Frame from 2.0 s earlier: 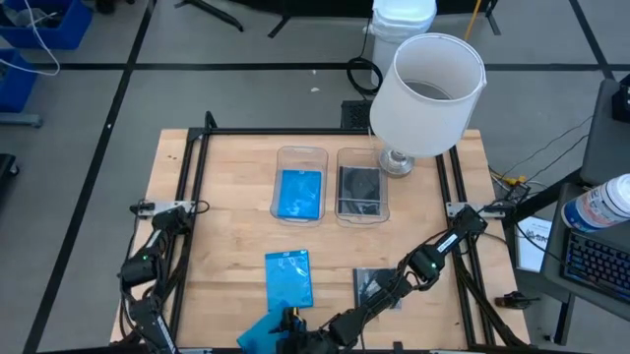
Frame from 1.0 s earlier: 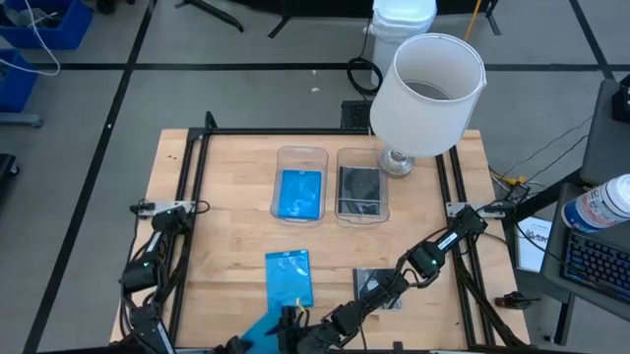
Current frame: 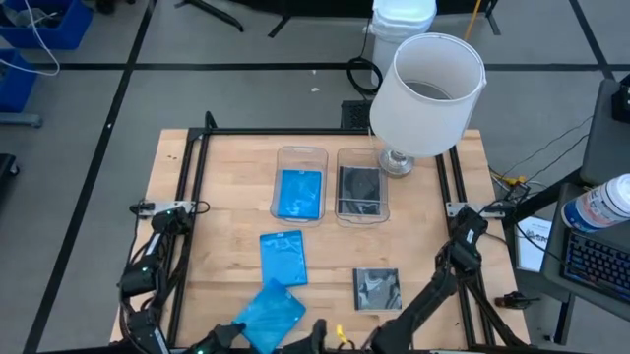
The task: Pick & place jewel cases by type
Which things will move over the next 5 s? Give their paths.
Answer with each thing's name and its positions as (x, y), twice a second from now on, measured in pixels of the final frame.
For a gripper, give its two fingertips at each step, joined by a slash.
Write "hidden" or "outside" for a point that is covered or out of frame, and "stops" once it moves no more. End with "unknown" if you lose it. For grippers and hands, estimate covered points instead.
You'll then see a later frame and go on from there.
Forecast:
blue flat case: (269, 317) (280, 324) (291, 331) (305, 320) (323, 285) (329, 244) (324, 254) (325, 250) stops
robot's left gripper: (245, 324)/(244, 324) (253, 341)/(253, 341) (264, 342)/(264, 340) (267, 341)/(268, 340) (303, 287)/(303, 286) (302, 258)/(302, 258) (299, 267)/(298, 267) (300, 264)/(300, 264) (301, 260)/(301, 259) stops
robot's right gripper: outside/(285, 345) outside/(299, 334) (336, 310)/(344, 294) (349, 307)/(357, 292) (365, 316)/(371, 302) (365, 292)/(372, 284) (368, 267)/(371, 262) (357, 269)/(357, 265) (350, 256)/(349, 250) (345, 250)/(343, 243) (343, 248)/(342, 247)

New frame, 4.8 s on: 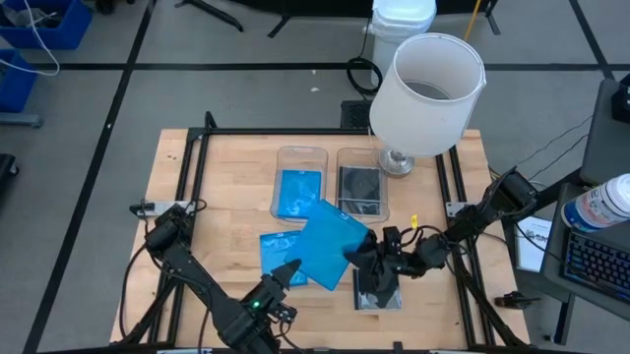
blue flat case: (326, 246) (328, 245) (326, 251) (317, 228) (306, 199) (295, 169) (298, 182) (300, 193) stops
robot's left gripper: (302, 258)/(301, 258) (300, 261)/(298, 261) (249, 267)/(249, 273) (253, 266)/(253, 266) (253, 260)/(252, 262) stops
robot's right gripper: (343, 250)/(342, 245) (343, 249)/(342, 247) (339, 254)/(340, 252) (324, 248)/(324, 247) (304, 183)/(304, 182) (307, 168)/(307, 167) (304, 180)/(305, 180) (304, 189)/(305, 189) (304, 184)/(311, 183) (310, 180)/(318, 177) (320, 221)/(320, 219)

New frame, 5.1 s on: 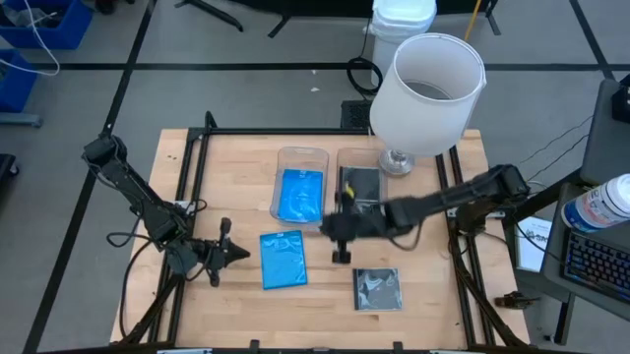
dark gray jewel case: (377, 289) (377, 289) (377, 289) (377, 289) (377, 289) (377, 289) (377, 289) (377, 289) (377, 289) (373, 286) (363, 278)
robot's left gripper: (252, 255)/(251, 256) (260, 246)/(259, 248) (259, 258)/(259, 260) (265, 264)/(265, 264) (313, 295)/(313, 296) (335, 306)/(334, 308) (364, 313)/(357, 326) (363, 306)/(353, 322) (362, 300)/(352, 313) (363, 295)/(354, 308) (364, 283)/(357, 295)
robot's right gripper: (319, 226)/(319, 225) (317, 245)/(317, 245) (345, 252)/(345, 252) (364, 239)/(364, 239) (385, 245)/(385, 245) (388, 249)/(388, 249) (396, 251)/(396, 251) (404, 255)/(404, 255) (402, 261)/(402, 261) (395, 269)/(395, 269) (393, 276)/(393, 276)

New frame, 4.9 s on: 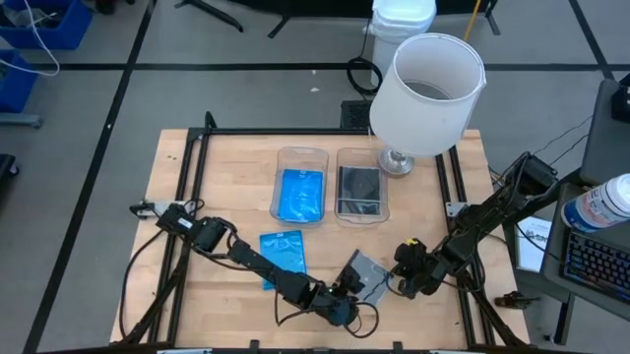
robot's left gripper: (364, 283)/(357, 295) (364, 280)/(358, 293) (366, 279)/(361, 292) (369, 279)/(363, 291) (369, 279)/(363, 290) (369, 277)/(364, 289) (369, 277)/(364, 289) (369, 277)/(364, 289) (369, 277)/(364, 289) (352, 274)/(345, 285) (346, 271)/(339, 284)
robot's right gripper: (393, 275)/(393, 275) (392, 277)/(392, 277) (391, 278)/(391, 278) (391, 278)/(391, 278) (392, 275)/(392, 275) (391, 268)/(391, 268) (391, 264)/(391, 264) (394, 263)/(394, 263) (397, 254)/(397, 254) (394, 247)/(394, 247) (391, 259)/(391, 259)

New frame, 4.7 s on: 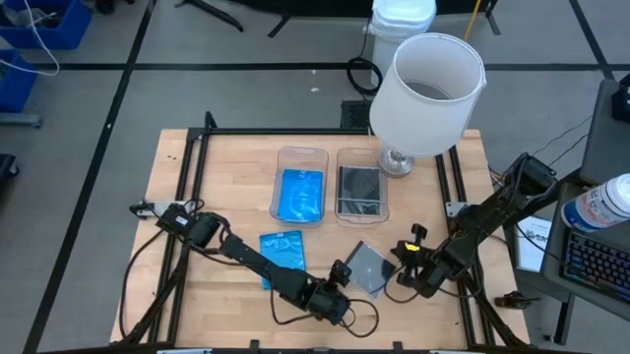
dark gray jewel case: (367, 269) (365, 270) (363, 271) (363, 265) (362, 262) (362, 260) (366, 259) stops
robot's left gripper: (351, 278)/(343, 291) (344, 270)/(336, 283) (343, 265)/(335, 277) (353, 256)/(347, 268) (358, 254)/(352, 264) (360, 255)/(353, 262) (358, 258)/(356, 260) (359, 257)/(357, 259) (368, 252)/(367, 254) stops
robot's right gripper: (390, 250)/(390, 250) (392, 262)/(392, 262) (392, 265)/(392, 265) (393, 266)/(393, 266) (392, 267)/(392, 267) (391, 269)/(391, 269) (390, 280)/(390, 280) (387, 299)/(385, 290) (376, 290)/(377, 272) (370, 277)/(373, 265) (371, 276)/(372, 269)

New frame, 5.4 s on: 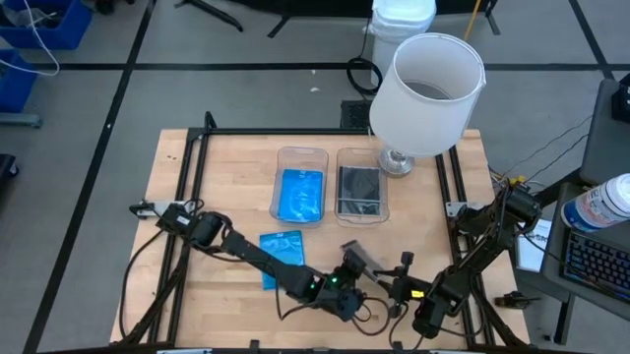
dark gray jewel case: (364, 262) (360, 272) (360, 271) (359, 271) (358, 270) (358, 270) (360, 272) (359, 275) stops
robot's left gripper: (367, 262)/(366, 265) (370, 270)/(369, 272) (370, 270)/(369, 273) (370, 273)/(369, 277) (366, 274)/(365, 278) (335, 272)/(333, 279) (319, 270)/(315, 292) (333, 260)/(332, 284) (345, 267)/(343, 285) (344, 273)/(342, 281) (342, 272)/(341, 275)

